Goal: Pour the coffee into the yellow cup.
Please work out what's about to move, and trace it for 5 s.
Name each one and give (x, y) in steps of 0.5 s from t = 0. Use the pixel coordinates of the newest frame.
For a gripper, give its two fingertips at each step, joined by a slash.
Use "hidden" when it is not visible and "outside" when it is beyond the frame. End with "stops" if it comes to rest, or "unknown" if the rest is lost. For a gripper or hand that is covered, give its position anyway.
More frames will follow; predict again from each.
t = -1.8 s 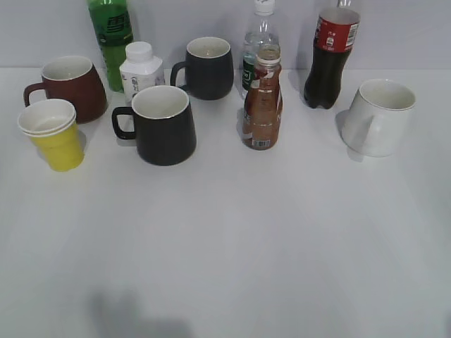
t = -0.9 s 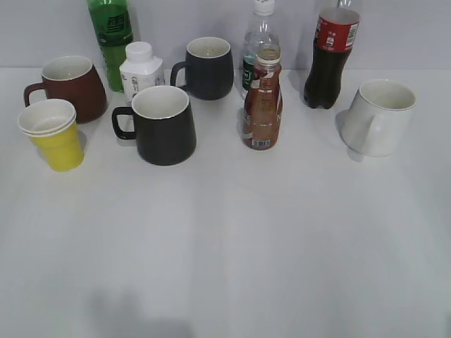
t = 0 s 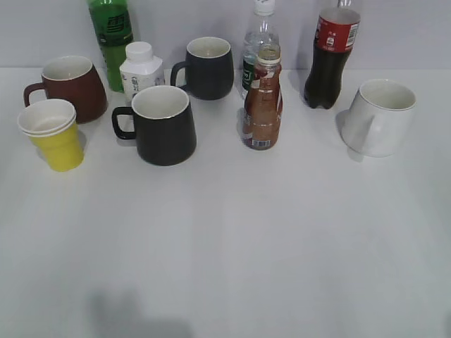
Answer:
yellow paper cup: (54, 134) (54, 134) (54, 134) (54, 134) (54, 134) (56, 134) (57, 133) (57, 144) (78, 164) (104, 179) (134, 180)
robot's left gripper: outside outside outside outside/(11, 164) (16, 150)/(59, 153) (45, 140)/(84, 144) (60, 131)/(90, 134) (57, 146)/(84, 150) (89, 158)/(112, 169) (121, 175)/(139, 192) (149, 175)/(164, 196)
robot's right gripper: outside outside (450, 113)/outside (351, 127)/(386, 118) (322, 119)/(354, 112) (316, 91)/(349, 85) (312, 93)/(345, 87) (266, 132)/(303, 118) (244, 122)/(279, 110) (231, 117)/(263, 107) (231, 111)/(257, 104)

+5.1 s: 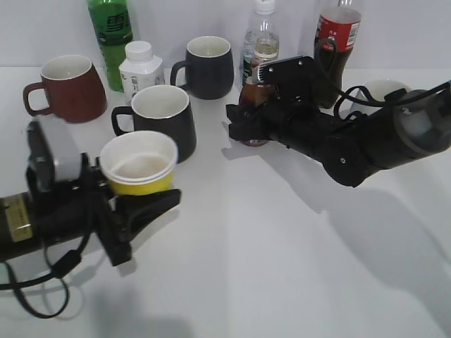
yellow paper cup: (141, 179) (188, 172) (209, 182) (208, 178) (209, 179) (211, 186) (211, 191) (211, 197) stops
brown coffee bottle: (259, 95) (250, 71) (249, 82) (256, 97) (251, 102) (249, 107) (248, 109) (248, 110) stops
robot's left gripper: (163, 171)/(177, 193) (207, 169)/(221, 190) (223, 178)/(236, 201) (223, 175)/(237, 197) (224, 176)/(237, 198) (227, 181)/(240, 205) (228, 182)/(240, 205) (229, 190)/(240, 215) stops
robot's right gripper: (231, 112)/(257, 104) (228, 99)/(252, 79) (229, 108)/(246, 78) (239, 120)/(249, 84) (242, 118)/(245, 81) (243, 115)/(242, 79) (243, 112)/(240, 76) stops

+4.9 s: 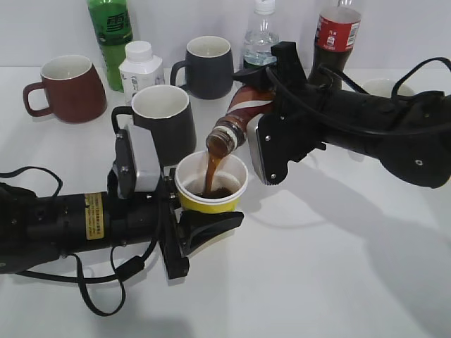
yellow paper cup: (211, 196) (211, 196) (211, 196) (211, 196) (209, 193) (204, 185) (164, 163) (88, 128) (44, 116) (66, 134) (66, 132)
brown coffee bottle: (247, 113) (247, 113) (247, 113) (247, 113) (248, 108) (251, 99) (257, 87) (267, 72) (273, 87) (291, 76) (277, 85)
robot's left gripper: (228, 192)/(239, 216) (228, 192)/(239, 216) (228, 192)/(239, 216) (228, 192)/(239, 216) (228, 192)/(239, 217) (226, 188)/(237, 211) (186, 164)/(199, 184) (109, 125)/(128, 138) (56, 116)/(79, 122) (74, 135)/(95, 140) (76, 133)/(101, 141)
robot's right gripper: (245, 111)/(239, 76) (245, 110)/(238, 76) (245, 110)/(238, 75) (245, 109)/(238, 75) (244, 110)/(239, 75) (242, 117)/(246, 80) (228, 101)/(249, 71) (239, 95)/(266, 82) (249, 105)/(276, 94) (263, 93)/(290, 83) (249, 93)/(275, 80)

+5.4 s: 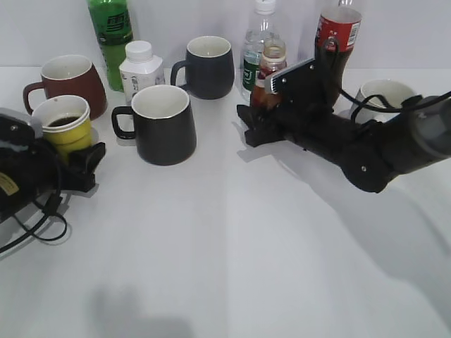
robot's left gripper: (72, 140)/(102, 149) (49, 146)/(84, 155) (27, 143)/(65, 147) (6, 158)/(44, 155) outside outside outside stops
robot's right gripper: (241, 111)/(266, 99) (236, 114)/(265, 98) (241, 124)/(272, 109) (265, 139)/(296, 126) (297, 182)/(332, 162) (406, 210)/outside outside outside stops

